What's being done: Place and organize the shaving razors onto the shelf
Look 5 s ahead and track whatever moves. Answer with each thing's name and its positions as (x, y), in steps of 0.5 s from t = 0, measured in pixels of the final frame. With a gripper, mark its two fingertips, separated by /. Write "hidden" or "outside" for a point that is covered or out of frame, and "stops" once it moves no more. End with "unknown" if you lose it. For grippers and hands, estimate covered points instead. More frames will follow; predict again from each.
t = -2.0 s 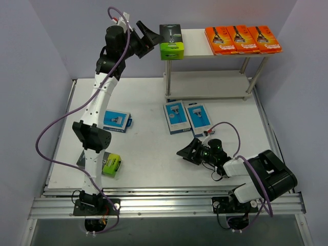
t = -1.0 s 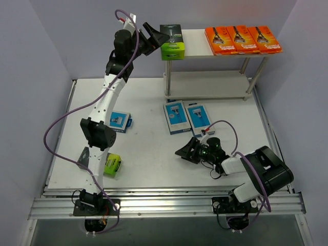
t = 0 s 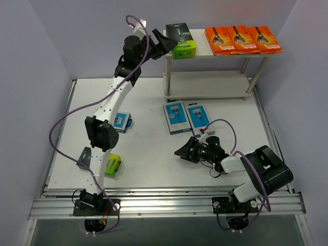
robot's left gripper: (167, 47)/(176, 42) (108, 49)/(119, 43) (112, 105)/(125, 100) (125, 112)/(139, 111) (121, 117)/(137, 115) (118, 118)/(134, 115) stops
robot's right gripper: (175, 153)/(181, 156) (173, 132)/(180, 133) (151, 80)/(161, 78) (146, 50)/(160, 48) (130, 52)/(146, 53) (137, 43)/(155, 47) (148, 37)/(165, 43) (151, 34)/(167, 41) (156, 32)/(172, 40) (154, 36)/(170, 42) (147, 32)/(165, 34)

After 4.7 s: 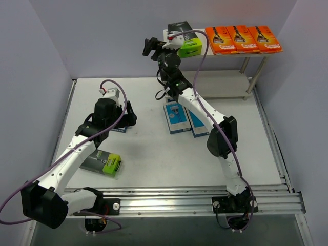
robot's right gripper: (146, 40)/(163, 42) (170, 16)/(189, 20) (203, 24)/(211, 27) (199, 33)/(206, 35) (194, 39)/(199, 40) (194, 39)/(199, 40) (195, 40)/(200, 41) (195, 40)/(201, 42) stops

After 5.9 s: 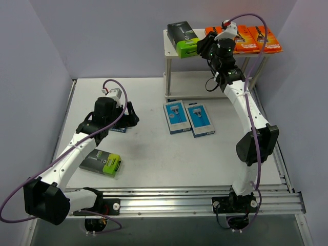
robot's left gripper: (123, 121)/(138, 119) (123, 121)/(138, 119) (123, 121)/(138, 119) (123, 121)/(138, 119) (123, 121)/(138, 119) (123, 121)/(138, 119) (123, 121)/(138, 119) (122, 119)/(137, 117) (128, 79)/(142, 74) (164, 53)/(176, 48) (176, 39)/(187, 34)
robot's right gripper: (198, 43)/(204, 44) (198, 43)/(203, 44) (199, 43)/(202, 44) (201, 44)/(203, 45) (205, 45)/(206, 46) (205, 45)/(207, 46) (211, 42)/(213, 43) (214, 45)/(217, 46) (210, 73)/(221, 76) (196, 111)/(206, 111) (193, 120)/(204, 118)

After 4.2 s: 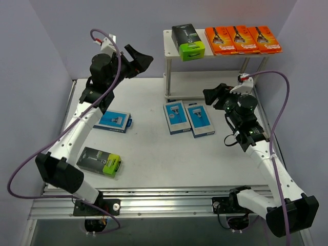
black and green razor box: (188, 42) (188, 42) (189, 41) (189, 41) (190, 41) (195, 41) (198, 42) stops
robot's left gripper: (139, 63)/(152, 58) (173, 47)/(185, 42) (175, 41)/(186, 35) (175, 38)/(186, 32) (177, 37)/(187, 31) (184, 39)/(194, 33) (185, 39)/(194, 33) (181, 40)/(191, 35) (148, 37)/(158, 32) (123, 83)/(137, 79) (126, 110)/(143, 111)
robot's right gripper: (204, 90)/(215, 92) (195, 117)/(205, 116) (193, 122)/(204, 119) (192, 124)/(204, 121) (193, 123)/(205, 121) (193, 123)/(205, 121) (193, 124)/(206, 122) (193, 124)/(206, 122) (191, 115)/(203, 113) (157, 78)/(171, 76) (136, 55)/(153, 56)

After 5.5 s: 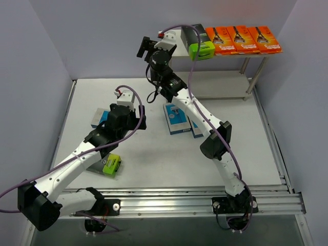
robot's left gripper: (127, 115)/(145, 116) (128, 116)/(146, 118) (130, 117)/(148, 119) (132, 118)/(149, 121) (134, 119)/(151, 122) (132, 115)/(149, 117) (134, 108)/(149, 111) (124, 101)/(139, 101) (84, 107)/(101, 102) (80, 109)/(98, 103) (80, 110)/(98, 104)
robot's right gripper: (143, 42)/(161, 46) (158, 36)/(175, 42) (160, 35)/(177, 42) (167, 30)/(184, 38) (166, 28)/(183, 36) (152, 37)/(172, 41) (169, 37)/(191, 38) (168, 104)/(183, 99) (135, 149)/(140, 146) (124, 165)/(129, 165) (118, 167)/(123, 167)

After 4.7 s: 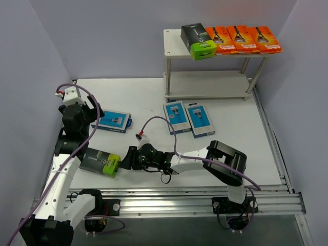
black and green razor box: (99, 161) (99, 161) (99, 161) (99, 161) (103, 158) (106, 156) (114, 152) (150, 138) (161, 137) (166, 137) (168, 138)
robot's left gripper: (80, 110)/(98, 103) (81, 110)/(99, 104) (82, 110)/(100, 104) (83, 110)/(101, 104) (84, 110)/(102, 104) (84, 110)/(102, 104) (97, 110)/(112, 104) (114, 127)/(119, 115) (132, 141)/(135, 128) (151, 153)/(155, 140) (158, 158)/(162, 144)
robot's right gripper: (119, 165)/(124, 165) (117, 169)/(122, 169) (116, 169)/(120, 169) (116, 168)/(119, 168) (118, 163)/(120, 163) (118, 161)/(119, 161) (126, 139)/(127, 139) (151, 126)/(152, 127) (167, 127)/(169, 127) (176, 130)/(178, 130) (177, 132)/(178, 133)

